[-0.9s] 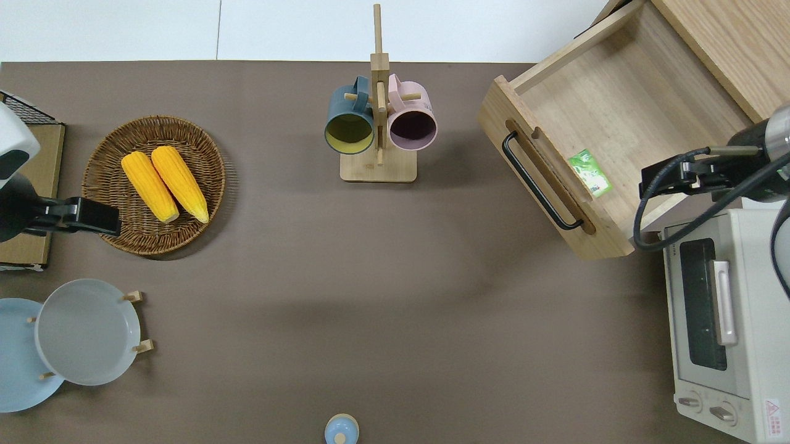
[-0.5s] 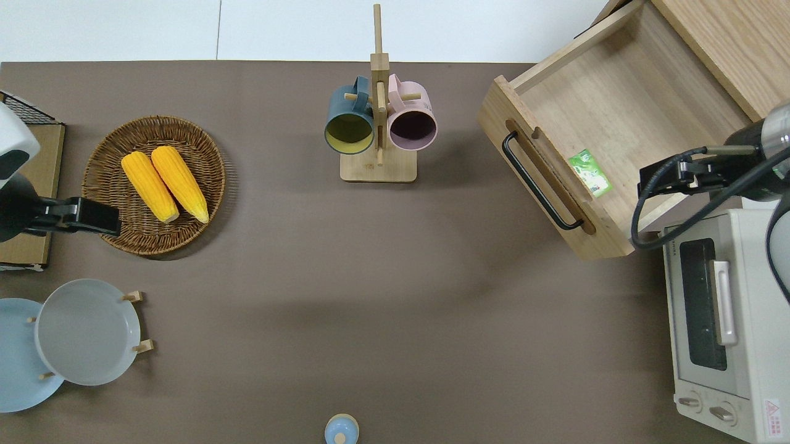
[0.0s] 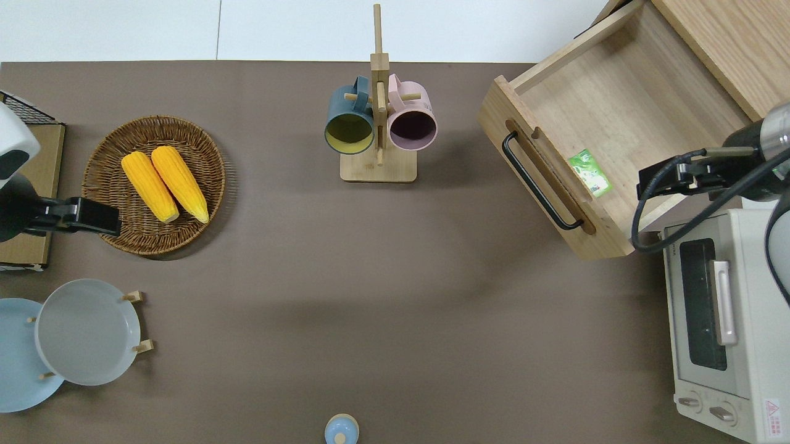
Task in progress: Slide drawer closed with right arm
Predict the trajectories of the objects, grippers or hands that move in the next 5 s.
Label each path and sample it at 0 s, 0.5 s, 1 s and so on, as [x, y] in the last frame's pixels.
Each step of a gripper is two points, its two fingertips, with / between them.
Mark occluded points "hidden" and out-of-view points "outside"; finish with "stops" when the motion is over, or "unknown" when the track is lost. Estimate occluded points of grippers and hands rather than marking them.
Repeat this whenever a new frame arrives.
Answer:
right gripper: [639, 176]/[638, 190] [639, 181]/[639, 195] [653, 184]/[653, 196] [646, 185]/[646, 198] [597, 194]/[597, 206] [520, 214]/[521, 225] [494, 224]/[497, 234] [498, 215]/[502, 223] [518, 194]/[523, 201] [540, 176]/[545, 182] [546, 173]/[551, 179]

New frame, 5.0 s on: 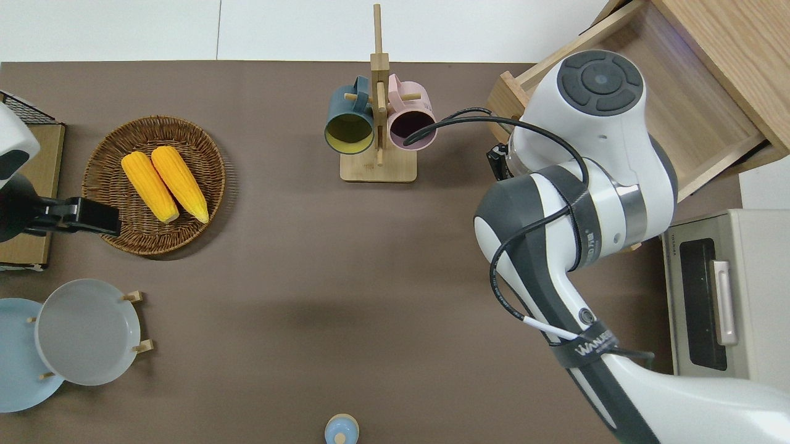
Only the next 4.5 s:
wooden drawer with black handle: [631, 125] [678, 92] [699, 78] [730, 57] [748, 45] [754, 41] stops
right gripper: [546, 173]/[551, 179] [593, 140]/[598, 146] [614, 126]/[619, 133] [646, 105]/[651, 111] [664, 93]/[669, 100] [662, 93]/[667, 99] [645, 103]/[650, 110] [629, 126]/[633, 134] [634, 153]/[637, 163] [651, 182]/[652, 194]

